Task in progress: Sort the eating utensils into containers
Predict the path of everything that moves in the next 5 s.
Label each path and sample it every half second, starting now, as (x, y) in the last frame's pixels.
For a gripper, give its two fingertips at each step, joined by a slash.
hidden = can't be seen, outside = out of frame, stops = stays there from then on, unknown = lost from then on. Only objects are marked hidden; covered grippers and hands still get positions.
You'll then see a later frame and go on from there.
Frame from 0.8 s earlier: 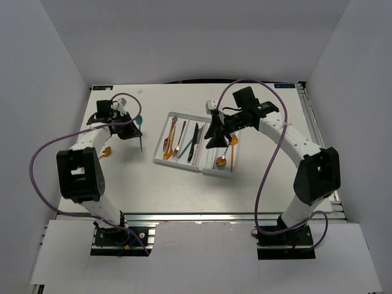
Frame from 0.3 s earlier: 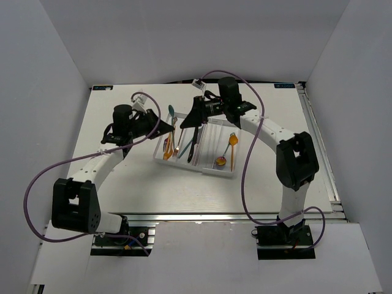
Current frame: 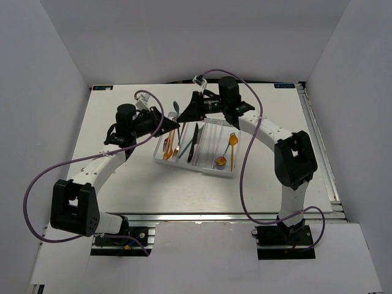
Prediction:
teal spoon: (178, 123) (178, 123) (180, 123) (198, 129) (217, 134) (225, 143) (225, 150) stops
gold spoon: hidden (96, 159) (96, 159) hidden hidden hidden hidden (96, 159) (96, 159) (100, 158) (141, 138)
robot's left gripper: (179, 125)/(179, 125) (180, 124)/(180, 124) (182, 124)/(183, 124) (182, 126)/(184, 125) (154, 129)/(163, 123) (111, 152)/(121, 139) (105, 162)/(111, 150) (98, 166)/(99, 157) (97, 160)/(97, 154) (98, 161)/(98, 161) (114, 147)/(114, 147)
robot's right gripper: (176, 120)/(179, 120) (176, 119)/(179, 119) (176, 118)/(177, 118) (178, 118)/(178, 118) (211, 121)/(211, 121) (229, 134)/(230, 134) (225, 135)/(232, 135) (222, 132)/(230, 124) (224, 132)/(231, 123) (226, 131)/(233, 122) (227, 132)/(234, 121)

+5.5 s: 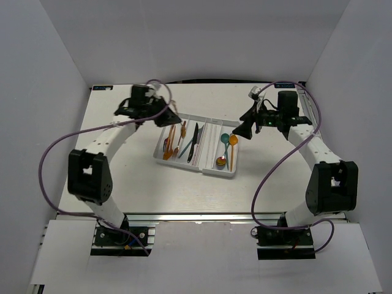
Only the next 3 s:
gold spoon: (179, 119) (214, 137) (229, 150) stops
robot's left gripper: (181, 121)/(181, 121) (227, 136)/(227, 136) (229, 147)/(232, 146) (223, 141)/(230, 141) (189, 123)/(206, 126) (166, 121)/(185, 122) (164, 125)/(182, 126)
robot's right gripper: (233, 131)/(240, 119) (240, 129)/(249, 116) (242, 130)/(252, 118) (243, 133)/(253, 120) (248, 125)/(259, 112) (250, 122)/(263, 111) (257, 116)/(274, 109)

